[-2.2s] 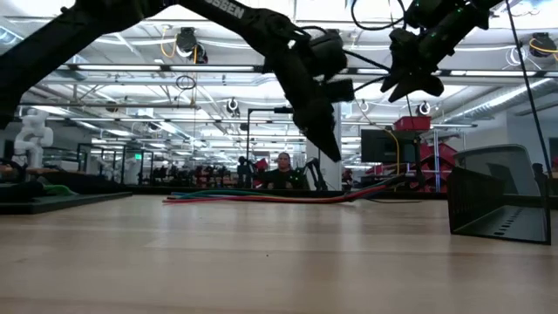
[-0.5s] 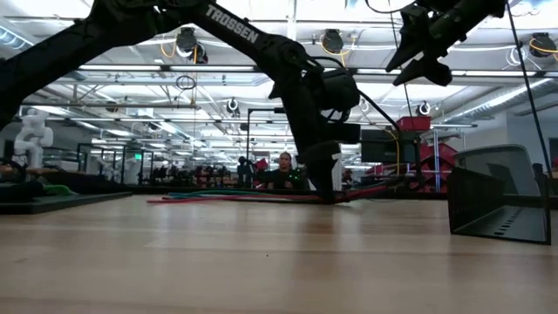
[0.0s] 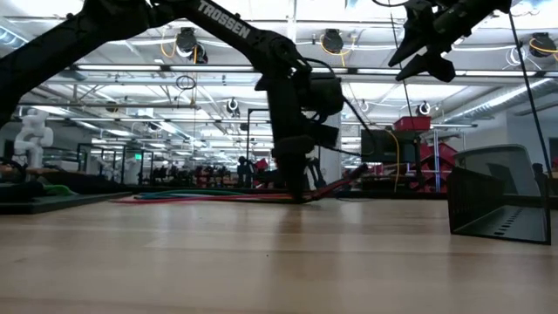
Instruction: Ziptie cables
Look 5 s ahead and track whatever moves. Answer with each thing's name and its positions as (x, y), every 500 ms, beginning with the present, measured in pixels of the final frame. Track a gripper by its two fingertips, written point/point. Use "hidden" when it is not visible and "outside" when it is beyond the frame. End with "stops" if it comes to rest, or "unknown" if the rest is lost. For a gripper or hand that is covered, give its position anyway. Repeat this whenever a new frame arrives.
multicolored cable bundle: (249, 197) (225, 197) stops
black zip tie: (310, 196) (293, 194) (299, 197) stops
robot's left gripper: (286, 222)/(286, 222) (274, 207)/(274, 207) (284, 203)/(284, 203) (284, 198)/(285, 199) (276, 178)/(281, 177) (293, 174)/(305, 169) (293, 168)/(310, 163) (295, 155)/(305, 153) (296, 180)/(305, 180) (300, 173)/(307, 175) (312, 174)/(323, 177)
robot's right gripper: (388, 68)/(395, 81) (413, 140)/(425, 150) (374, 140)/(384, 158) (372, 136)/(380, 154) (374, 144)/(385, 161) (390, 164)/(403, 175) (392, 164)/(403, 172) (389, 162)/(400, 169) (393, 166)/(403, 172) stops

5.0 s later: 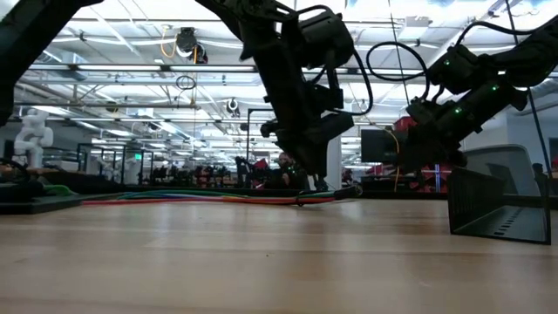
multicolored cable bundle: (227, 198) (227, 198) (227, 198) (226, 198) (225, 199) (225, 199) (224, 199) (238, 197) (261, 194) (263, 196) (265, 199)
black zip tie: (300, 199) (300, 199) (300, 199) (299, 199) (299, 200) (299, 200) (298, 200) (308, 188) (323, 168) (326, 173) (330, 186)
robot's left gripper: (312, 174)/(323, 177) (289, 177)/(303, 186) (301, 188)/(318, 192) (295, 191)/(307, 195) (298, 192)/(311, 195) (302, 194)/(307, 195) (303, 195)/(305, 195) (306, 190)/(306, 190) (331, 160)/(331, 160) (330, 168)/(330, 168) (335, 183)/(335, 183)
robot's right gripper: (392, 166)/(401, 174) (392, 165)/(401, 174) (392, 166)/(401, 174) (392, 166)/(402, 175) (392, 166)/(402, 175) (392, 166)/(402, 175) (392, 166)/(402, 175) (408, 184)/(418, 191) (385, 167)/(392, 180) (405, 188)/(411, 201) (376, 142)/(375, 157)

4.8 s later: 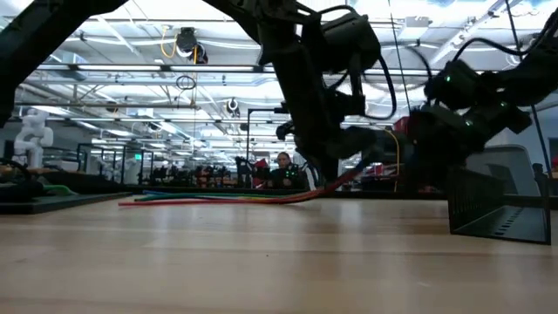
multicolored cable bundle: (265, 199) (266, 199) (263, 199) (263, 199) (262, 199) (261, 199) (258, 199) (251, 200) (254, 200) (257, 200) (260, 200)
black zip tie: (330, 187) (331, 185) (331, 183) (331, 183) (331, 182) (332, 181) (333, 186) (332, 199) (334, 197) (335, 195) (337, 193)
robot's left gripper: (333, 183)/(333, 183) (337, 180)/(337, 180) (337, 178)/(337, 178) (337, 178)/(337, 178) (337, 177)/(337, 177) (338, 177)/(338, 177) (333, 176)/(333, 176) (311, 183)/(311, 183) (318, 178)/(318, 178) (340, 180)/(340, 180) (349, 182)/(349, 182)
robot's right gripper: (396, 180)/(398, 193) (385, 175)/(382, 184) (347, 185)/(344, 190) (356, 173)/(350, 181) (360, 175)/(353, 182) (357, 182)/(357, 183) (357, 185)/(357, 185) (368, 201)/(368, 201) (366, 197)/(366, 197) (360, 191)/(360, 191) (357, 188)/(357, 188)

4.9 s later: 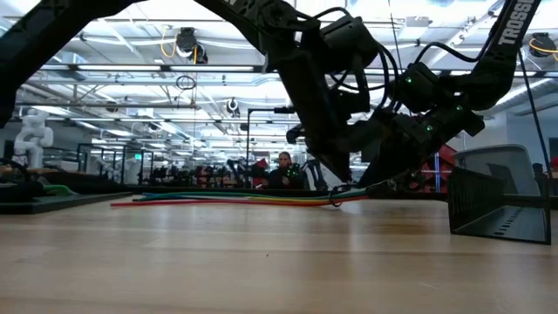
robot's left gripper: (346, 179)/(346, 179) (336, 151)/(345, 149) (337, 167)/(348, 163) (341, 178)/(347, 176) (338, 180)/(340, 179) (336, 186)/(337, 186) (336, 188)/(336, 188) (334, 192)/(334, 192) (336, 152)/(344, 150) (324, 178)/(341, 177) (307, 178)/(322, 181)
robot's right gripper: (357, 188)/(357, 188) (354, 185)/(354, 185) (353, 183)/(353, 183) stops

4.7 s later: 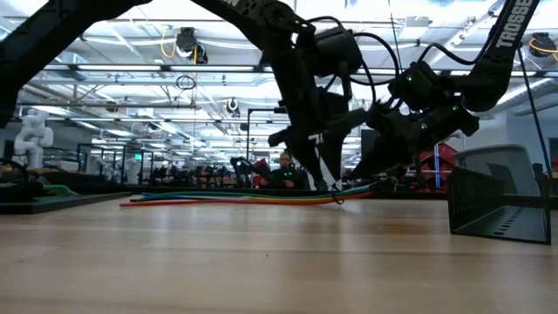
robot's left gripper: (319, 179)/(336, 179) (311, 176)/(327, 178) (312, 188)/(328, 191) (313, 188)/(327, 191) (315, 188)/(327, 190) (324, 153)/(339, 151) (312, 185)/(327, 185) (322, 185)/(337, 184) (329, 184)/(339, 183) (328, 185)/(336, 184) (328, 189)/(337, 188)

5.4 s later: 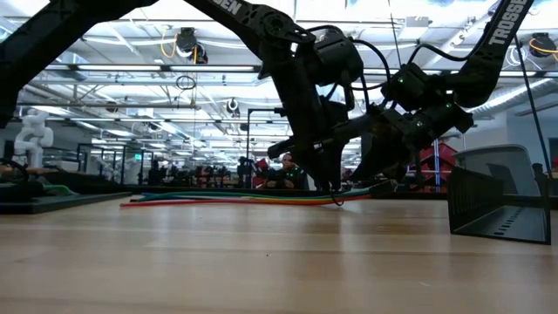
robot's left gripper: (327, 189)/(336, 188) (333, 187)/(337, 186) (330, 187)/(333, 187) (332, 187)/(332, 187) (322, 190)/(324, 190) (324, 188)/(328, 188) (323, 189)/(328, 189) (323, 188)/(328, 188) (331, 186)/(335, 186) (335, 176)/(339, 176) (334, 157)/(338, 157)
robot's right gripper: (351, 181)/(351, 181) (351, 181)/(351, 181) (351, 180)/(351, 180) (351, 180)/(351, 180) (358, 186)/(358, 186) (348, 173)/(349, 174) (355, 147)/(359, 153) (376, 160)/(384, 174) (355, 178)/(367, 192) (345, 172)/(354, 185) (361, 174)/(359, 172)

